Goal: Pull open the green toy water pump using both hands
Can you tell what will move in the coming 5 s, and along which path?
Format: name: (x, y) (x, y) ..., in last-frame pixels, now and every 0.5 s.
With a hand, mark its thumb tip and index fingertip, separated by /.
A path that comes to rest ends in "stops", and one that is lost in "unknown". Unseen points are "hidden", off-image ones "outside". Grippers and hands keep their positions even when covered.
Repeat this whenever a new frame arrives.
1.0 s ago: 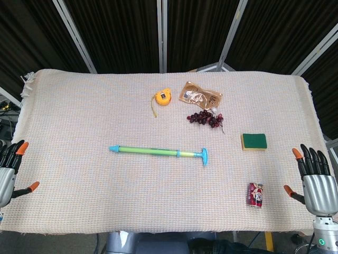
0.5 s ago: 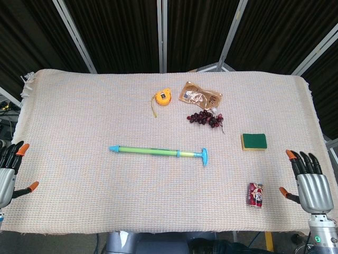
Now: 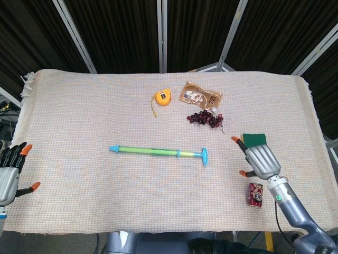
left robot hand: (40, 183)/(32, 145) (41, 181)/(33, 144) (41, 181)/(33, 144) (41, 181)/(34, 144) (43, 180)/(36, 143) (60, 170)/(58, 136) (101, 157)/(108, 135) (115, 160)/(122, 142) (121, 163)/(126, 148) (123, 163)/(128, 152) (125, 163)/(128, 154)
right robot hand: (240, 171)/(232, 137) (201, 158)/(194, 142) (195, 159)/(191, 148) (196, 159)/(192, 151) (196, 158)/(194, 152) stops

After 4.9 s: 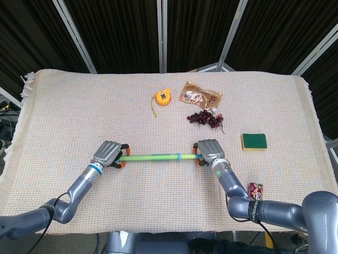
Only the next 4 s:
green and blue toy water pump: (160, 157) (160, 156) (160, 150) (159, 147) (158, 144) (158, 144) (157, 145) (153, 147) (152, 147)
left robot hand: (125, 163)/(128, 155) (125, 161)/(127, 153) (114, 155)/(116, 146) (102, 152)/(103, 144) (92, 151)/(93, 143) (88, 150)/(89, 142) (86, 150)/(87, 133) (77, 150)/(77, 117) (66, 151)/(61, 113)
right robot hand: (197, 160)/(195, 154) (198, 159)/(196, 153) (204, 152)/(204, 147) (215, 148)/(214, 143) (223, 145)/(223, 139) (227, 144)/(227, 139) (228, 148)/(226, 132) (236, 154)/(234, 119) (249, 154)/(249, 116)

